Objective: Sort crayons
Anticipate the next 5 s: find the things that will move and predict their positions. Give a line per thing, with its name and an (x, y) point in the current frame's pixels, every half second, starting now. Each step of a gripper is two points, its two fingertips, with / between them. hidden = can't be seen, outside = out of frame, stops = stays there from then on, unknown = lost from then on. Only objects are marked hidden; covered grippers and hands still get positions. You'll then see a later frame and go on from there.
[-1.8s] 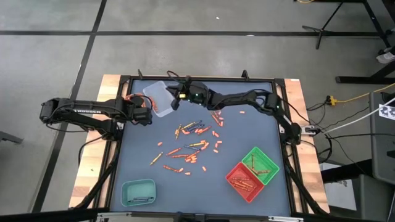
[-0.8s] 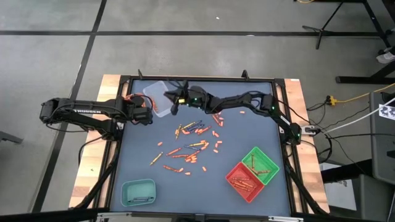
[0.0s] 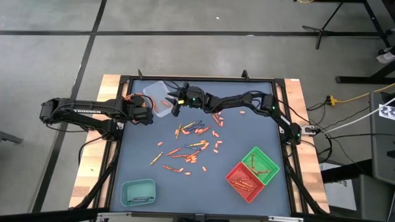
robot's right gripper: (166, 97)/(168, 93) (173, 94)/(175, 90) (189, 91)/(192, 89) (189, 98)/(192, 96) (196, 104)/(199, 102) (205, 104)/(208, 101) (211, 107)/(214, 104) (213, 110)/(216, 107) (213, 112)/(216, 109) (214, 111)/(215, 110) (214, 113)/(214, 113)

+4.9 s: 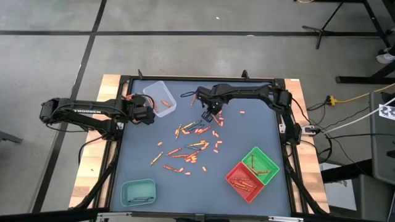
red-orange crayon: (214, 109) (219, 111) hidden hidden hidden hidden hidden hidden (264, 163) stops
robot's left gripper: (139, 105)/(143, 108) (139, 105)/(143, 108) (139, 105)/(144, 108) (139, 105)/(144, 108) (140, 105)/(145, 108) (146, 104)/(150, 107) (163, 111)/(166, 115) (166, 120)/(168, 124) (170, 128)/(171, 132) (175, 142)/(175, 147) (176, 147)/(177, 151)
robot's right gripper: (214, 112)/(214, 111) (225, 118)/(225, 117) (237, 133)/(237, 132) (245, 144)/(245, 144) (254, 155)/(254, 154) (258, 156)/(258, 156) (252, 159)/(253, 158) (253, 161)/(254, 158) stops

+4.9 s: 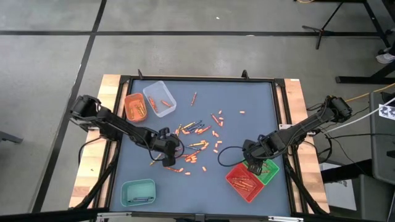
red crayon: (173, 151) hidden hidden hidden (203, 145) (215, 151) (234, 164) (245, 174) (245, 175) (242, 177) (241, 178)
robot's left gripper: (176, 146)/(177, 151) (175, 149)/(176, 154) (176, 151)/(176, 153) (179, 151)/(179, 151) (201, 146)/(201, 146) (209, 147)/(209, 148) (236, 164)/(236, 164) (246, 173)/(246, 173) (247, 171)/(246, 175) (247, 171)/(246, 173) (237, 157)/(236, 159)
robot's right gripper: (252, 162)/(254, 156) (252, 162)/(254, 156) (252, 162)/(254, 156) (252, 162)/(254, 156) (251, 160)/(253, 154) (248, 156)/(250, 149) (240, 147)/(241, 139) (238, 144)/(240, 136) (238, 144)/(240, 136) (238, 144)/(240, 136) (242, 143)/(242, 135)

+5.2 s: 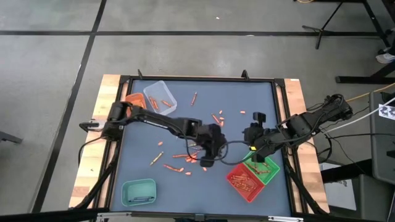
red crayon: (180, 156) (180, 156) hidden hidden hidden hidden hidden (225, 147) (225, 147) (228, 150) (233, 157)
robot's left gripper: (221, 154)/(221, 157) (190, 158)/(190, 161) (179, 156)/(179, 158) (177, 155)/(177, 157) (178, 156)/(178, 156) (193, 150)/(193, 150) (212, 146)/(212, 147) (221, 147)/(221, 147) (222, 147)/(222, 147) (222, 147)/(222, 148) (221, 147)/(221, 152)
robot's right gripper: (242, 141)/(243, 133) (241, 140)/(242, 132) (240, 142)/(240, 134) (237, 147)/(238, 139) (234, 152)/(234, 145) (231, 154)/(231, 146) (226, 151)/(227, 143) (226, 151)/(227, 143) (227, 149)/(227, 145) (227, 149)/(227, 148) (232, 156)/(232, 155)

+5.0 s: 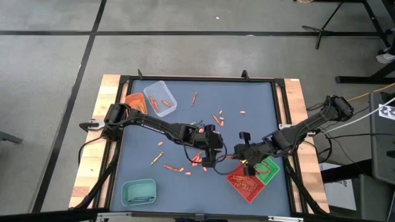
red crayon: (233, 157) (243, 169) stops
red crayon: (171, 168) (171, 168) (171, 168) (171, 168) (171, 168) hidden hidden hidden hidden (197, 154) (212, 152)
robot's left gripper: (221, 147)/(221, 152) (219, 148)/(219, 154) (217, 148)/(217, 154) (199, 154)/(199, 159) (177, 158)/(176, 162) (169, 166)/(168, 169) (169, 165)/(168, 169) (168, 166)/(168, 167) (170, 165)/(170, 166) (192, 156)/(192, 156) (214, 150)/(214, 151)
robot's right gripper: (232, 156)/(232, 155) (243, 173)/(243, 171) (249, 175)/(249, 173) (247, 172)/(246, 166) (242, 166)/(242, 160) (240, 163)/(240, 157) (239, 161)/(240, 156) (239, 161)/(240, 156) (239, 161)/(239, 156) (230, 154)/(231, 148) (223, 152)/(223, 146)

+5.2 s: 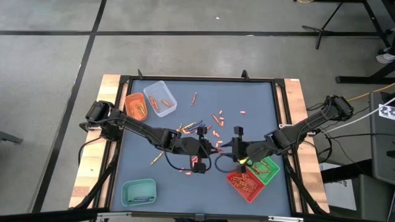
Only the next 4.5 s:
red crayon: (217, 150) (218, 150) (218, 150) (228, 160) (238, 171) (241, 178) stops
robot's left gripper: (218, 150)/(218, 151) (218, 150)/(218, 150) (218, 149)/(218, 151) (214, 148)/(213, 154) (213, 148)/(213, 155) (213, 148)/(213, 155) (199, 148)/(200, 154) (171, 154)/(173, 159) (156, 152)/(158, 157) (157, 155)/(158, 157)
robot's right gripper: (221, 153)/(221, 147) (219, 153)/(219, 148) (219, 151)/(219, 149) (224, 156)/(224, 155) (241, 174)/(241, 173) (243, 177)/(242, 172) (240, 174)/(239, 168) (237, 169)/(236, 163) stops

